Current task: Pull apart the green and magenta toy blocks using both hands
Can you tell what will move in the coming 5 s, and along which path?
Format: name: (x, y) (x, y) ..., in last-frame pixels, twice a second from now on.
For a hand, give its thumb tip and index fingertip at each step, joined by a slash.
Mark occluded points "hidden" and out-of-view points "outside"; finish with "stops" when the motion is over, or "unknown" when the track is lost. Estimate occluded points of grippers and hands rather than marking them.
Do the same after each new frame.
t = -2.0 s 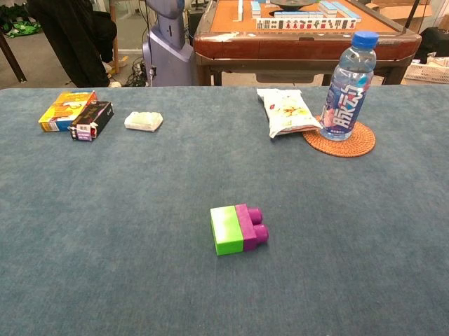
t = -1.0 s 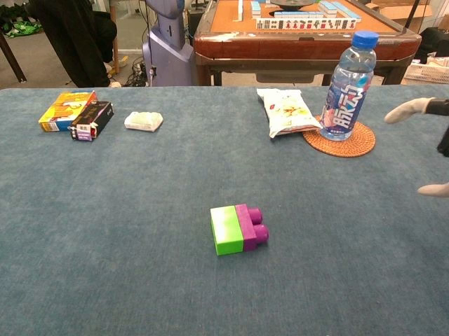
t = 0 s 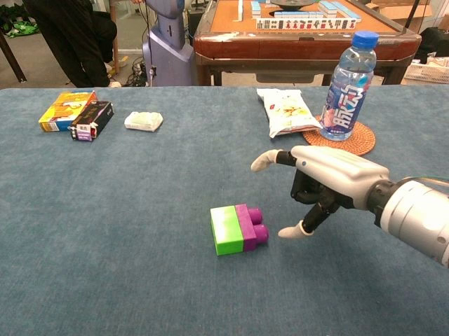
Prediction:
green toy block: (228, 230) (226, 229) (220, 225) (220, 225) (220, 225) (220, 225) (220, 225) (220, 225) (220, 225) (222, 226) (221, 221)
magenta toy block: (251, 227) (249, 225) (239, 216) (237, 213) (237, 213) (237, 213) (237, 213) (237, 213) (237, 214) (238, 214) (238, 208)
right robot hand: (279, 234)/(253, 169) (261, 238)/(236, 175) (254, 222)/(233, 164) (256, 214)/(232, 161) (253, 216)/(223, 170) (243, 230)/(213, 186) (246, 229)/(215, 190) (250, 229)/(217, 195) (247, 232)/(216, 198) (246, 233)/(218, 201) (247, 228)/(219, 195)

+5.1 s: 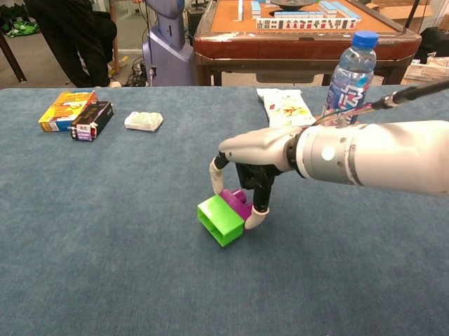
green toy block: (221, 220) (227, 172) (236, 129) (232, 107) (203, 106) (182, 111) (171, 110) (163, 110) (157, 112) (155, 114) (157, 116)
magenta toy block: (238, 207) (245, 163) (255, 124) (251, 106) (226, 110) (205, 115) (193, 116) (185, 116) (179, 118) (178, 120) (182, 120)
left robot hand: outside outside (29, 132)/(52, 72) (103, 123)/(120, 66) (123, 117)/(132, 63) (140, 114)/(145, 58) (155, 126)/(157, 71) (162, 125)/(161, 79) (161, 124)/(160, 88) (162, 128)/(159, 93) (161, 129)/(159, 95)
right robot hand: (247, 228)/(219, 194) (251, 183)/(227, 147) (259, 143)/(240, 105) (251, 123)/(240, 86) (220, 125)/(216, 88) (198, 129)/(196, 94) (185, 128)/(186, 95) (176, 129)/(179, 96) (170, 131)/(174, 98) stops

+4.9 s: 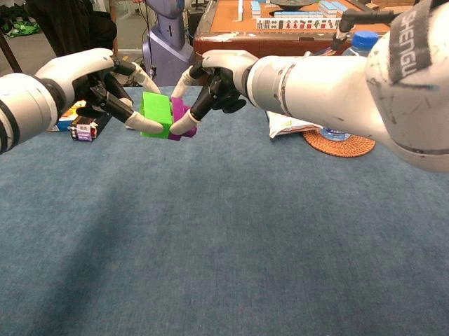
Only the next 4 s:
green toy block: (157, 116) (158, 118) (154, 130) (154, 158) (145, 181) (140, 181) stops
magenta toy block: (182, 119) (184, 122) (206, 133) (232, 152) (211, 167) (206, 171) stops
left robot hand: (162, 129)/(160, 94) (159, 132)/(157, 97) (153, 143)/(153, 109) (148, 165)/(150, 124) (103, 158)/(102, 93) (11, 144)/(13, 81) outside outside outside
right robot hand: (171, 131)/(175, 99) (175, 134)/(177, 102) (200, 146)/(200, 114) (236, 161)/(229, 124) (271, 152)/(251, 92) (371, 131)/(334, 79) outside outside outside

